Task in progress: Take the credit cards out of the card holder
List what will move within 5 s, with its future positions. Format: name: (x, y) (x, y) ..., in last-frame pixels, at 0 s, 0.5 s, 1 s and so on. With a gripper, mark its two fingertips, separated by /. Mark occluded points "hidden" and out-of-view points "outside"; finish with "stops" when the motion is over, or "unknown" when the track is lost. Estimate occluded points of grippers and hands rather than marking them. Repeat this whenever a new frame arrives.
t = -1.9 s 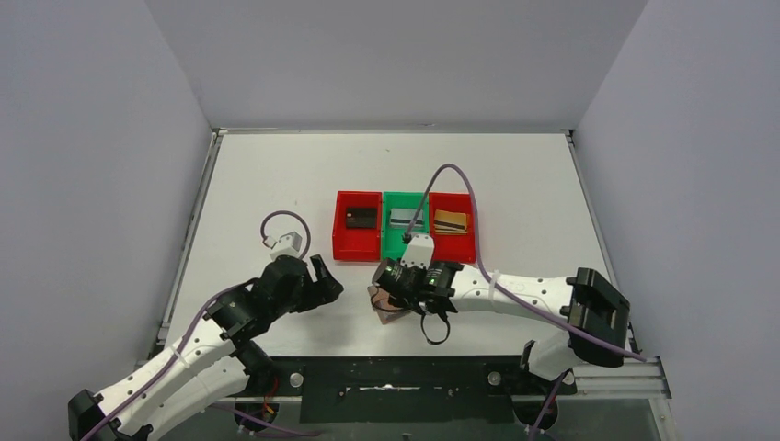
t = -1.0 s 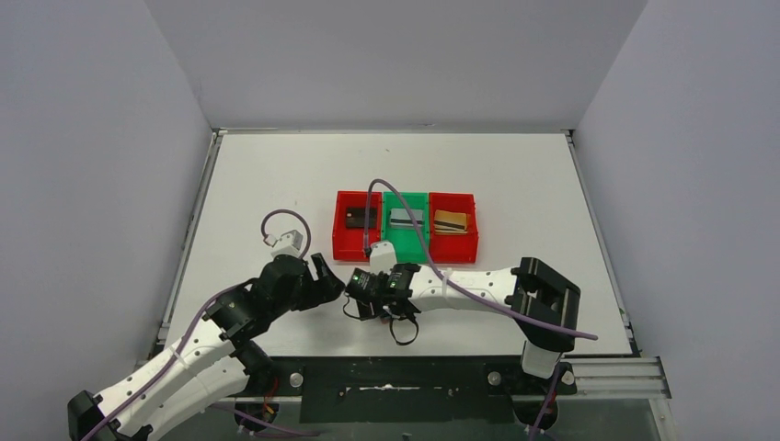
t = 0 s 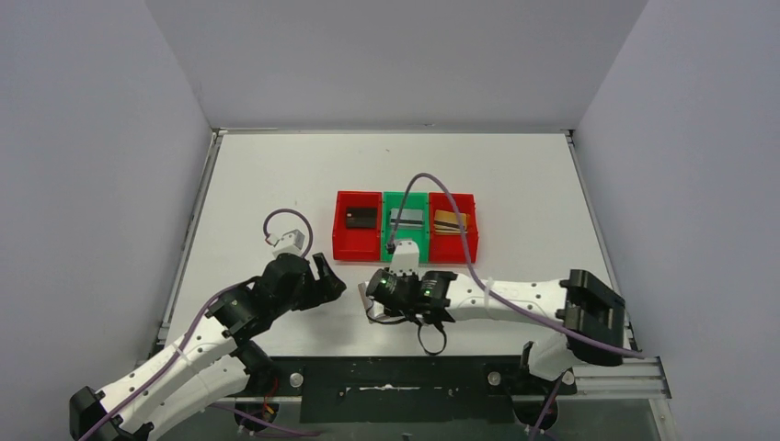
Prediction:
left gripper: (346, 286)/(321, 253) (364, 286)/(340, 251) (388, 289)/(366, 249) (389, 291)/(370, 251) (390, 292)/(372, 252) (389, 291)/(372, 252) (389, 289)/(372, 251) (393, 291)/(376, 251) (405, 295)/(387, 253) (413, 295)/(394, 252) (420, 303)/(402, 259)
right gripper: (372, 305)/(368, 291) (413, 313)/(416, 308) (412, 316)/(416, 311) (411, 317)/(414, 312) (411, 317)/(414, 312) (410, 317)/(414, 312) (410, 317)/(413, 312) (409, 317)/(413, 312) (410, 317)/(413, 312) (411, 315)/(415, 310) (417, 308)/(422, 303)

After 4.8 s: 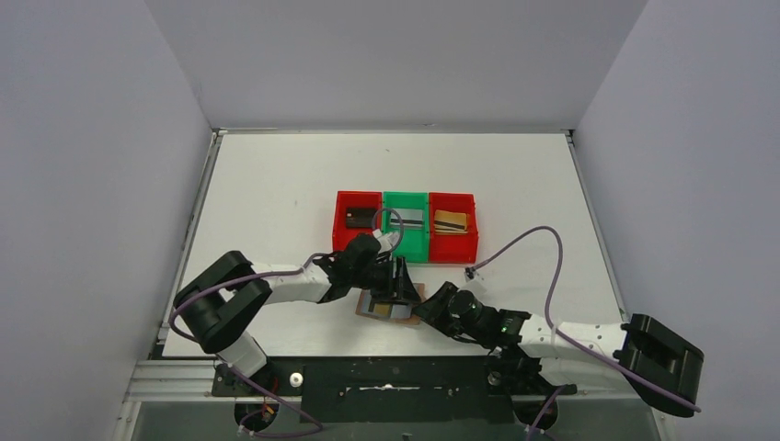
left gripper: (420, 301)/(402, 257) (418, 307)/(402, 264) (413, 314)/(397, 273) (401, 305)/(389, 267) (389, 296)/(380, 261) (376, 304)/(366, 270) (367, 314)/(355, 279) (369, 311)/(355, 277) (375, 304)/(362, 271) (372, 313)/(361, 278) (371, 315)/(360, 281)
right gripper: (412, 311)/(417, 306) (428, 302)/(431, 299) (418, 286)/(422, 283) (415, 294)/(418, 289) (411, 302)/(414, 296) (402, 305)/(404, 299) (391, 307)/(394, 301) (385, 309)/(389, 303) (391, 310)/(394, 304) stops

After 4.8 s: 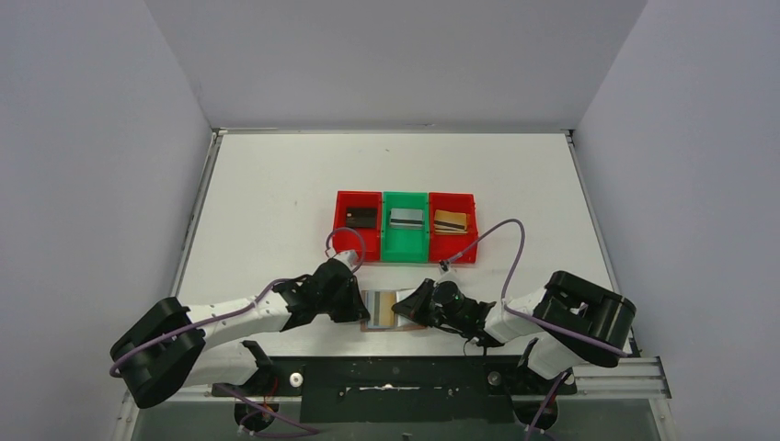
left gripper: (369, 318)/(358, 284) (373, 311)/(363, 277) (377, 303)/(368, 270) (376, 302)/(368, 269) (372, 307)/(364, 275) (372, 307)/(364, 275) (378, 302)/(369, 269) (387, 300)/(376, 265) (385, 314)/(375, 277) stops

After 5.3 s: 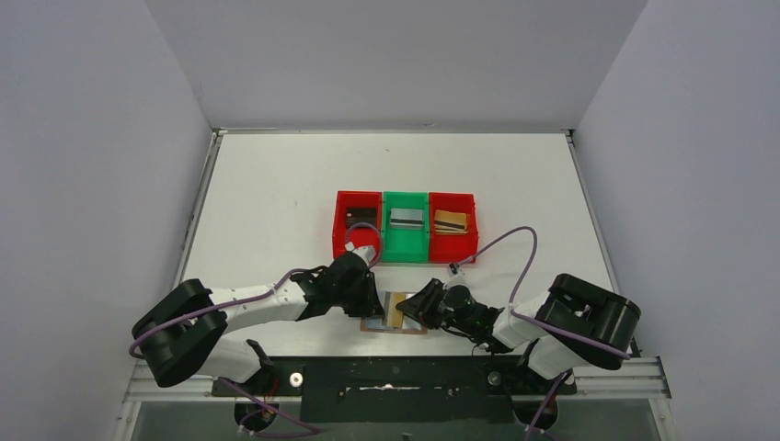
gold credit card with black stripe: (394, 309) (394, 309) (394, 309) (394, 309) (398, 310) (400, 311) (404, 311) (408, 307) (409, 303) (411, 291) (436, 249)
left gripper: (384, 314)/(374, 277) (384, 314)/(374, 277) (384, 314)/(374, 277) (384, 314)/(374, 277) (384, 314)/(374, 276) (385, 312)/(375, 274) (384, 310)/(374, 272) (382, 309)/(372, 271) (373, 298)/(360, 260) (355, 277)/(339, 240) (325, 250)/(303, 216)
right gripper: (397, 309)/(396, 305) (396, 309)/(396, 306) (397, 309)/(397, 306) (398, 309)/(398, 306) (401, 310)/(401, 306) (403, 311)/(403, 307) (408, 309)/(408, 306) (411, 306)/(412, 302) (412, 301)/(413, 299) (414, 291)/(414, 288) (437, 253)/(438, 250)

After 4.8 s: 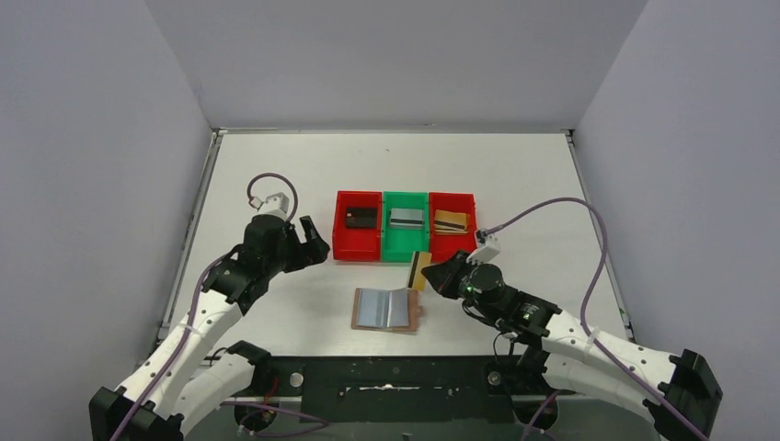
gold credit card with black stripe: (419, 270) (468, 208) (457, 216) (450, 221) stops
left gripper: (329, 250)/(306, 217) (317, 251)/(299, 214) (314, 252)/(296, 214) (312, 252)/(294, 213) (312, 252)/(296, 213) (313, 253)/(297, 214) (314, 253)/(299, 214) (314, 253)/(300, 214) (314, 253)/(300, 214) (310, 252)/(293, 213) (308, 252)/(289, 212)
right gripper: (422, 272)/(423, 269) (466, 217)/(466, 212) (452, 221)/(452, 216) (443, 223)/(443, 218) (443, 222)/(441, 214) (447, 218)/(442, 204) (451, 213)/(442, 193) (452, 228)/(448, 211) (418, 259)/(418, 244) (363, 301)/(362, 282) (345, 316)/(344, 297)

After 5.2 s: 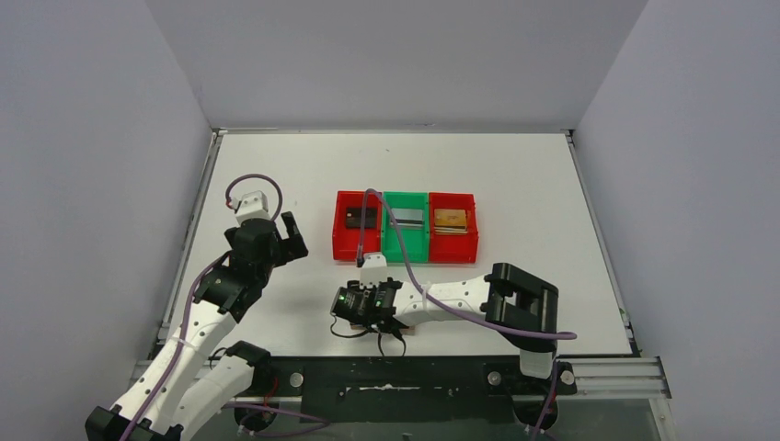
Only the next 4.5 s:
right gripper: (344, 318)/(342, 300) (347, 316)/(345, 298) (362, 313)/(359, 297) (378, 313)/(374, 299) (383, 313)/(383, 304) (396, 312)/(397, 305) (390, 310)/(389, 299) (353, 309)/(354, 288) (354, 315)/(353, 296) (374, 318)/(370, 305)

